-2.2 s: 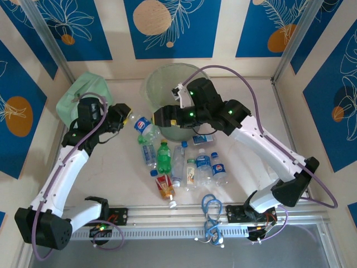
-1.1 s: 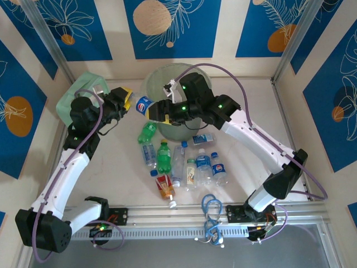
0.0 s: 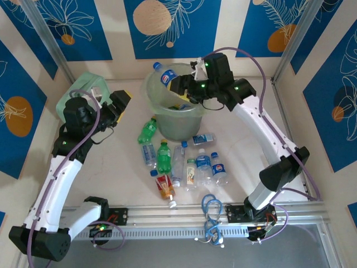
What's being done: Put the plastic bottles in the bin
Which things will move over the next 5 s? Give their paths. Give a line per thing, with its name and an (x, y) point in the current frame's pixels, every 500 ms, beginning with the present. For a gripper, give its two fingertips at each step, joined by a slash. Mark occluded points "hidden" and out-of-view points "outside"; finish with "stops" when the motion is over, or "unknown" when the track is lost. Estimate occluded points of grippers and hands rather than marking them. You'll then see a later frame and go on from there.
clear Pepsi bottle with blue cap: (170, 79) (180, 73) (174, 108) (177, 107) (178, 106) (178, 106) (178, 106) (178, 106) (178, 106) (178, 106) hidden
clear Pepsi bottle with blue cap: (218, 170) (218, 170) (218, 170) (218, 170) (218, 170) (218, 170) (219, 170) (221, 170) (224, 160) (221, 120) (210, 106)
robot's left gripper: (123, 109)/(130, 95) (124, 119)/(133, 106) (124, 123)/(133, 111) (125, 124)/(133, 112) (125, 124)/(133, 112) (125, 127)/(134, 115) (125, 129)/(134, 117) (125, 130)/(134, 118) (125, 129)/(133, 117) (131, 106)/(138, 96) (164, 101)/(176, 105)
robot's right gripper: (169, 89)/(178, 94) (178, 80)/(188, 88) (180, 74)/(191, 83) (202, 100)/(216, 107) (215, 151)/(231, 158) (214, 161)/(230, 167) (214, 166)/(229, 171) (216, 167)/(229, 171) (219, 160)/(230, 164) (219, 113)/(228, 120) (200, 89)/(207, 96)

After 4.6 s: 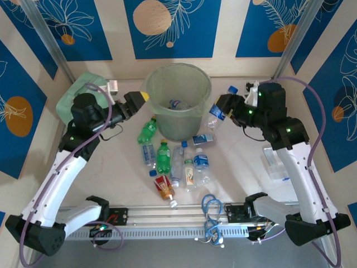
clear Pepsi bottle with blue cap: (220, 110) (207, 105) (194, 99) (186, 95) (184, 91) (180, 84) (172, 82) (173, 107) stops
robot's left gripper: (140, 103)/(148, 96) (169, 102)/(182, 108) (178, 105)/(191, 114) (180, 104)/(190, 111) (182, 103)/(191, 108) (174, 95)/(184, 97) (167, 93)/(178, 93) (165, 88)/(183, 88) (146, 92)/(165, 91) (130, 116)/(150, 113) (129, 122)/(148, 118)
robot's right gripper: (217, 103)/(225, 110) (196, 88)/(203, 95) (185, 87)/(193, 93) (184, 86)/(191, 92) (183, 84)/(190, 91) (207, 75)/(219, 89) (234, 100)/(245, 116) (236, 103)/(246, 120) (227, 114)/(237, 129) (216, 122)/(225, 137) (210, 132)/(219, 146)

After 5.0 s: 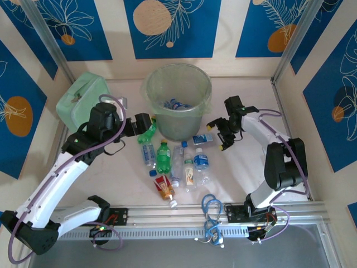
square Fiji water bottle: (200, 141) (200, 141) (201, 142) (203, 142) (200, 138) (193, 130) (187, 122) (183, 117) (180, 115) (180, 115) (176, 96)
blue-label water bottle with white cap: (201, 167) (201, 167) (202, 167) (203, 168) (205, 169) (207, 170) (210, 171) stops
robot's left gripper: (129, 122)/(148, 118) (129, 123)/(148, 119) (129, 123)/(148, 119) (129, 123)/(147, 118) (129, 120)/(147, 115) (146, 113)/(161, 112) (170, 117)/(183, 120) (173, 115)/(185, 118) (175, 116)/(185, 120) (174, 116)/(183, 120) (170, 105)/(180, 108)
robot's right gripper: (210, 132)/(219, 146) (207, 132)/(215, 146) (205, 134)/(212, 145) (206, 136)/(212, 144) (219, 133)/(224, 142) (225, 117)/(230, 125) (198, 101)/(205, 108) (186, 102)/(193, 108) (184, 100)/(191, 106) (182, 100)/(190, 106) (211, 86)/(223, 100)

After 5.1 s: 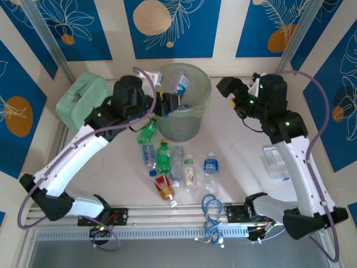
square Fiji water bottle: (176, 92) (174, 72) (176, 80) (177, 104) stops
blue-label water bottle with white cap: (211, 171) (211, 171) (211, 171) (211, 171) (211, 171) (211, 171) (211, 171) (211, 171) (212, 171) (219, 157) (228, 133)
robot's left gripper: (168, 95)/(178, 97) (168, 78)/(178, 78) (168, 80)/(179, 80) (164, 78)/(180, 78) (113, 92)/(132, 89) (127, 126)/(140, 120) (128, 125)/(140, 119) stops
robot's right gripper: (219, 85)/(231, 100) (224, 100)/(236, 115) (227, 103)/(238, 118) (227, 103)/(238, 118) (224, 106)/(236, 121) (207, 140)/(223, 150) (205, 163)/(223, 168) (204, 164)/(221, 168) (207, 163)/(220, 166) (215, 152)/(227, 157) (226, 122)/(237, 129)

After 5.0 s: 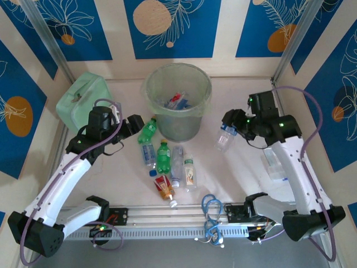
blue-label water bottle with white cap: (228, 133) (222, 104) (202, 86) (188, 101) stops
green soda bottle with yellow cap: (148, 131) (148, 131) (148, 131) (148, 131) (145, 131) (140, 131) (137, 119) (134, 92) (132, 65) (149, 76) (167, 88)
robot's left gripper: (130, 127)/(142, 121) (130, 130)/(142, 123) (128, 135)/(145, 129) (136, 132)/(153, 128) (137, 133)/(151, 130) (136, 132)/(147, 130) (133, 131)/(142, 128) (124, 114)/(132, 108) (131, 69)/(139, 64) (163, 71)/(172, 67) (160, 79)/(172, 76)
robot's right gripper: (227, 121)/(237, 129) (223, 91)/(234, 99) (200, 65)/(211, 73) (190, 65)/(206, 75) (200, 89)/(216, 98) (201, 104)/(215, 112) (198, 106)/(213, 112) (180, 112)/(196, 114) (189, 107)/(204, 110) (195, 115)/(210, 118) (195, 118)/(211, 121)

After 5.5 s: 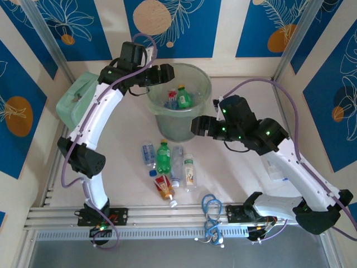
white-label bottle with green neck band: (189, 173) (189, 173) (189, 173) (190, 173) (191, 169) (185, 152) (176, 139) (166, 126) (165, 119) (166, 113) (161, 101)
robot's left gripper: (158, 78)/(173, 75) (143, 83)/(161, 79) (135, 101)/(151, 96) (135, 101)/(151, 96) (135, 102)/(150, 96) (141, 104)/(153, 98) (159, 98)/(164, 93) (168, 99)/(169, 97) (170, 96)/(170, 95) (163, 89)/(163, 86) (148, 80)/(146, 76)
robot's right gripper: (194, 126)/(211, 128) (188, 155)/(207, 157) (184, 174)/(202, 173) (185, 177)/(201, 177) (188, 178)/(200, 178) (177, 153)/(188, 152) (165, 130)/(175, 127) (161, 131)/(170, 128) (161, 129)/(170, 126) (161, 122)/(177, 119) (166, 112)/(179, 113)

